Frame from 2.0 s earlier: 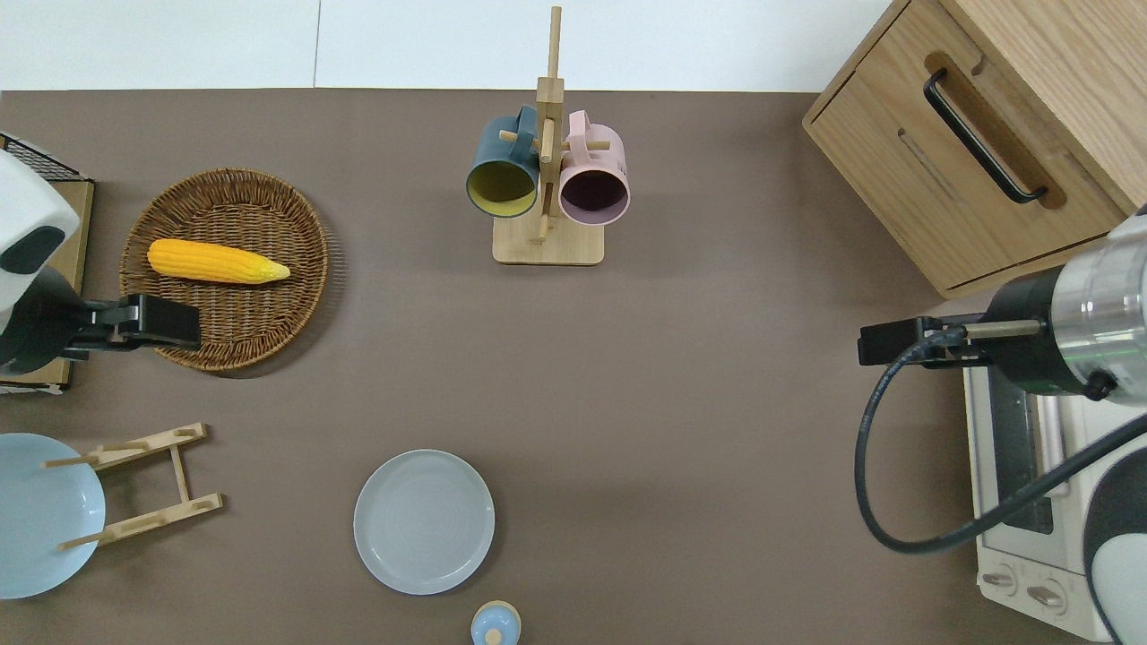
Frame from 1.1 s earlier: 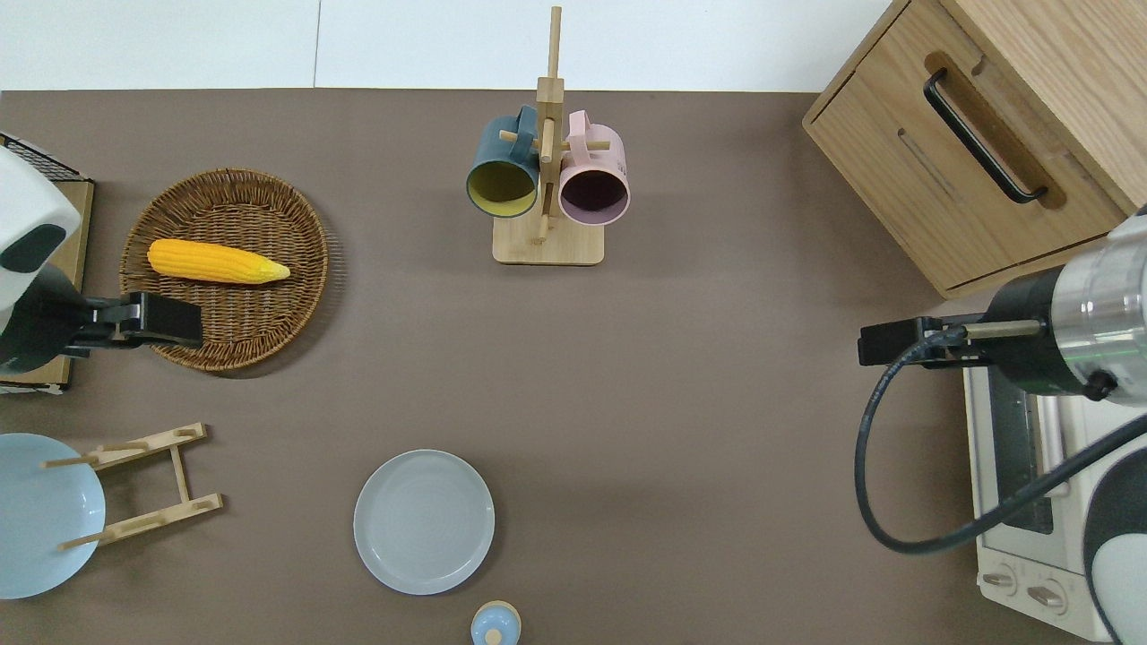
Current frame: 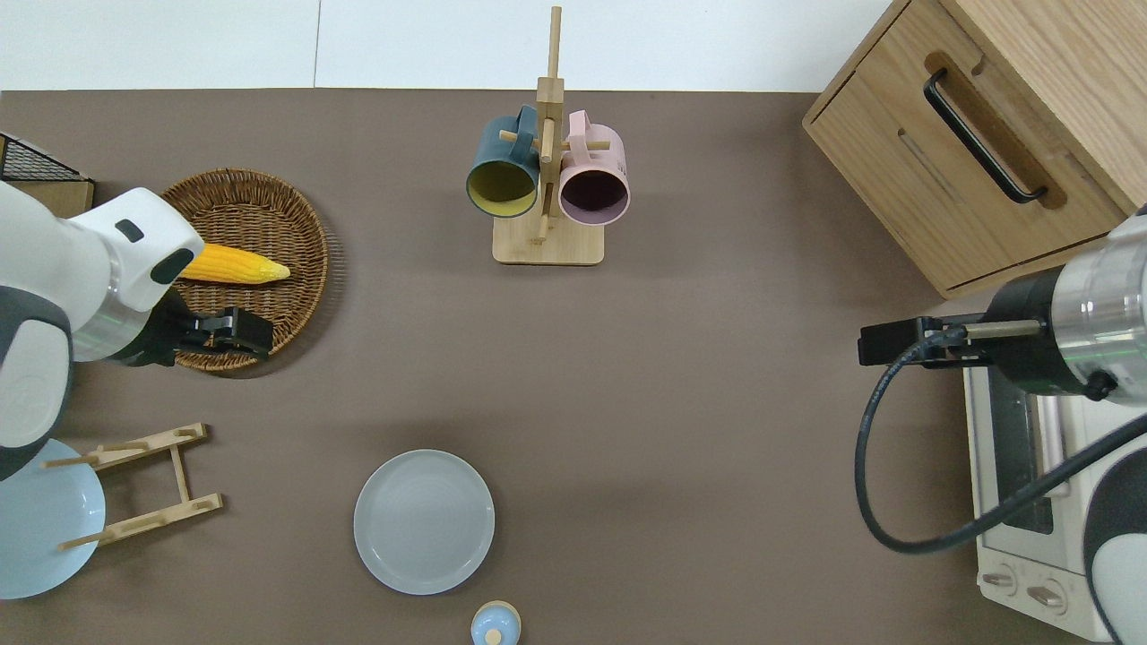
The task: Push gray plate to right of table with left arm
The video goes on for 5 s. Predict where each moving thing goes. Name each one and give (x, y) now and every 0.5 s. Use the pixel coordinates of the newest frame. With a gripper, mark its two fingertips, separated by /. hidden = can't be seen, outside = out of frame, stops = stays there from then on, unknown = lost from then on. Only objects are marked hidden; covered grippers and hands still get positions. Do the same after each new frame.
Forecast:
gray plate: (423, 521) (423, 521) (423, 521) (423, 521) (423, 521) (423, 521) (423, 521) (430, 521) (432, 520) (438, 512) (471, 507)
robot's left gripper: (262, 352)/(176, 358) (315, 413)/(241, 420) (347, 468)/(282, 472) (371, 511)/(309, 512) (379, 523)/(317, 523) (383, 524)/(328, 524) (381, 523)/(339, 524) (362, 524)/(361, 524) (362, 524)/(361, 525) (368, 523)/(367, 523) (405, 522)/(403, 522)

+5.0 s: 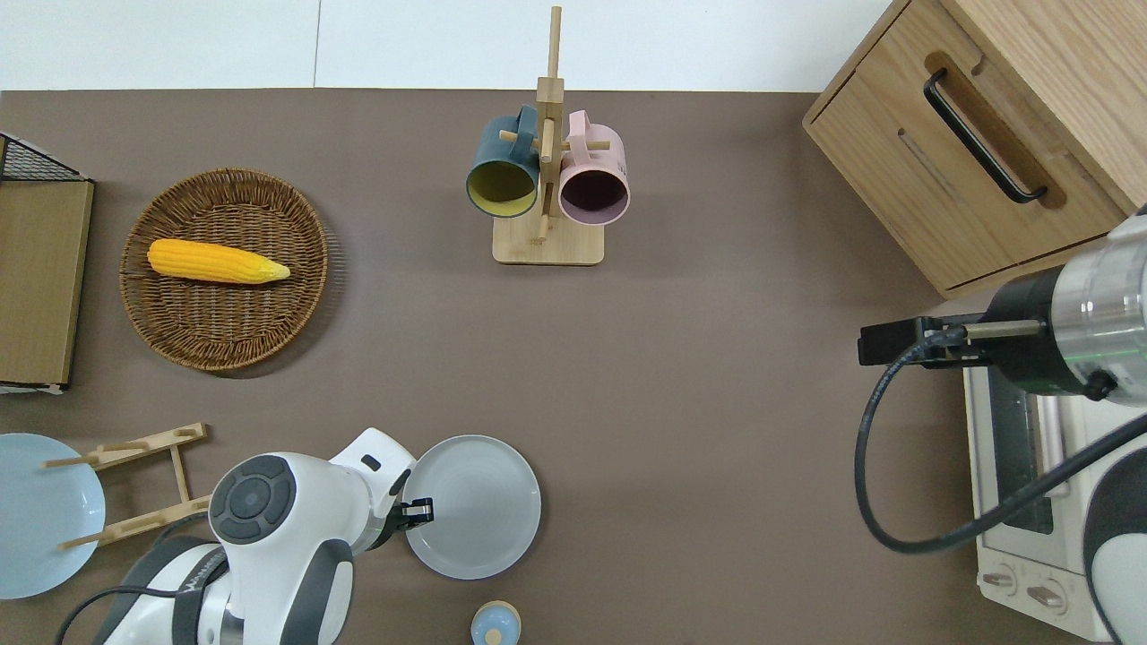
gray plate: (471, 507) (518, 506) (565, 505) (619, 499) (652, 494) (683, 488) (705, 480) (711, 477) stops
robot's left gripper: (405, 522)/(403, 522) (445, 522)/(444, 522) (496, 518)/(495, 518) (551, 510)/(550, 510) (582, 505)/(581, 505) (613, 500)/(612, 501) (640, 495)/(639, 495) (649, 494)/(648, 494) (669, 495)/(646, 500) (677, 506)/(615, 520) (633, 499)/(566, 515)

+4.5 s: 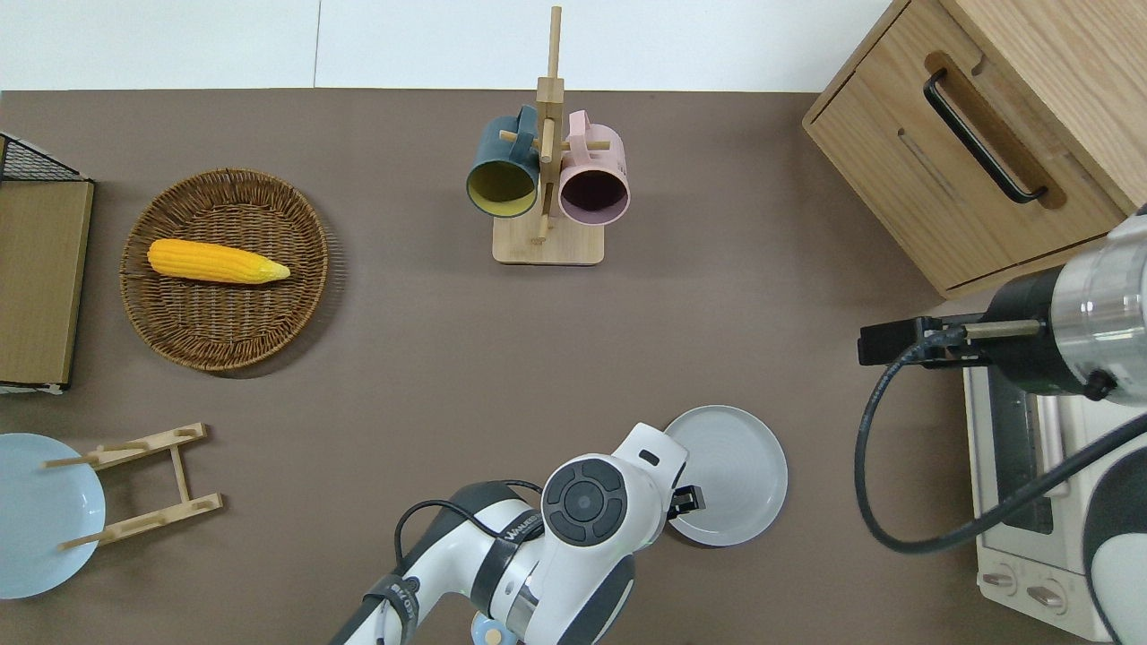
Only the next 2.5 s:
robot's left gripper: (678, 505)/(618, 519) (638, 500)/(571, 517) (542, 463)/(468, 479) (436, 413)/(358, 427) (306, 371)/(215, 381) (243, 350)/(143, 365)

